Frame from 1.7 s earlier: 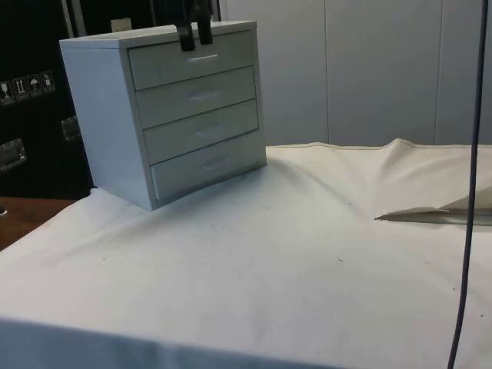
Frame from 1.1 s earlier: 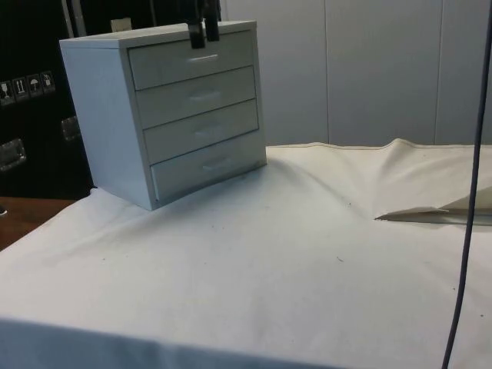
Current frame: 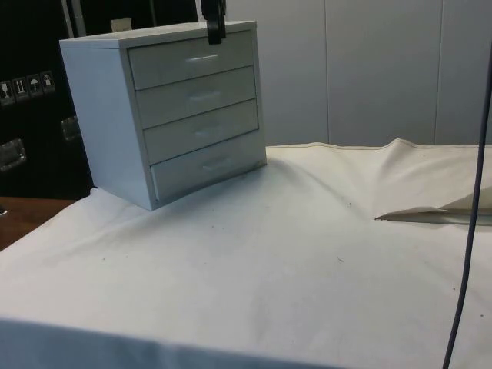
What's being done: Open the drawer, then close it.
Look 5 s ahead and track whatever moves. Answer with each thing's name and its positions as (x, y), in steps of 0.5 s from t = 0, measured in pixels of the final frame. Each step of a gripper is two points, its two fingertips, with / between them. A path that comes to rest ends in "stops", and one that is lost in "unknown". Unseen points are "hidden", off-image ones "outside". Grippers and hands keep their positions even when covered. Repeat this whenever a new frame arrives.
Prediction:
black two-finger gripper: (215, 43)/(220, 38) (219, 43)/(219, 38) (223, 42)/(217, 38) (226, 41)/(214, 38) (230, 41)/(212, 38) (233, 41)/(209, 38) (235, 41)/(207, 38) (236, 42)/(207, 36) (237, 45)/(208, 34) (235, 48)/(206, 32) (231, 52)/(202, 32)

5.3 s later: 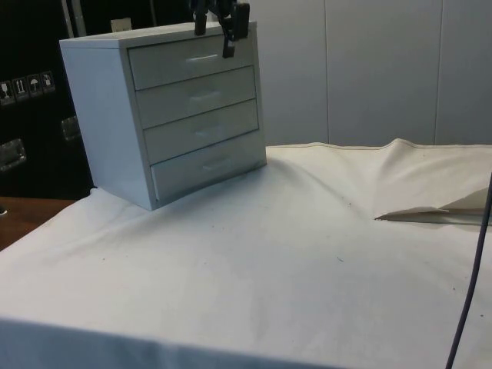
white drawer with handle: (192, 58) (192, 58) (192, 58) (192, 58) (192, 58) (192, 58) (193, 58) (194, 59) (197, 59) (202, 60) (205, 61)
black two-finger gripper: (228, 56)/(200, 34) (229, 63)/(201, 39) (229, 70)/(201, 44) (229, 80)/(201, 53) (228, 81)/(204, 55) (213, 74)/(203, 58) (207, 67)/(204, 61) (208, 67)/(205, 61) (214, 66)/(211, 61) (224, 67)/(221, 62) (232, 68)/(228, 63)

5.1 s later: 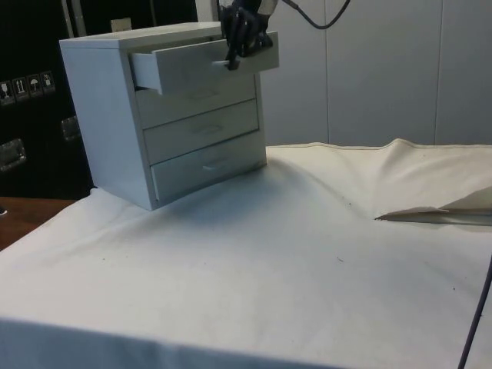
white drawer with handle: (206, 62) (210, 62) (215, 63) (218, 65) (219, 73) (218, 80) stops
black two-finger gripper: (233, 68)/(229, 63) (244, 68)/(240, 63) (255, 68)/(251, 63) (264, 69)/(258, 63) (273, 72)/(255, 56) (285, 77)/(250, 48) (291, 86)/(254, 57) (296, 95)/(258, 65) (295, 108)/(256, 77) (296, 120)/(257, 88) (291, 124)/(259, 97)

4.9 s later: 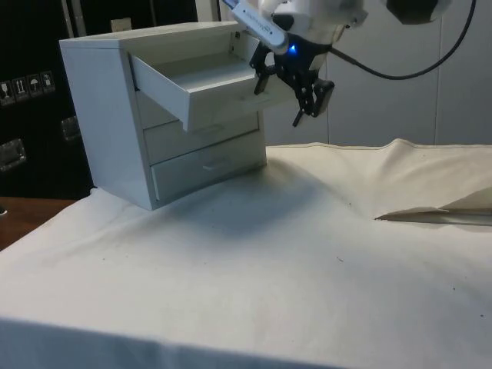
white drawer with handle: (218, 80) (218, 80) (218, 80) (218, 80) (217, 79) (215, 77) (212, 73) (208, 70) (205, 66) (200, 61) (194, 58)
black two-finger gripper: (295, 125)/(258, 93) (279, 119)/(266, 107) (271, 110)/(268, 107) (265, 101)/(263, 98) (258, 96)/(255, 93) (253, 88)/(251, 85) (245, 82)/(243, 79) (237, 75)/(235, 72) (228, 69)/(227, 66) (217, 61)/(215, 58) (206, 58)/(204, 55)

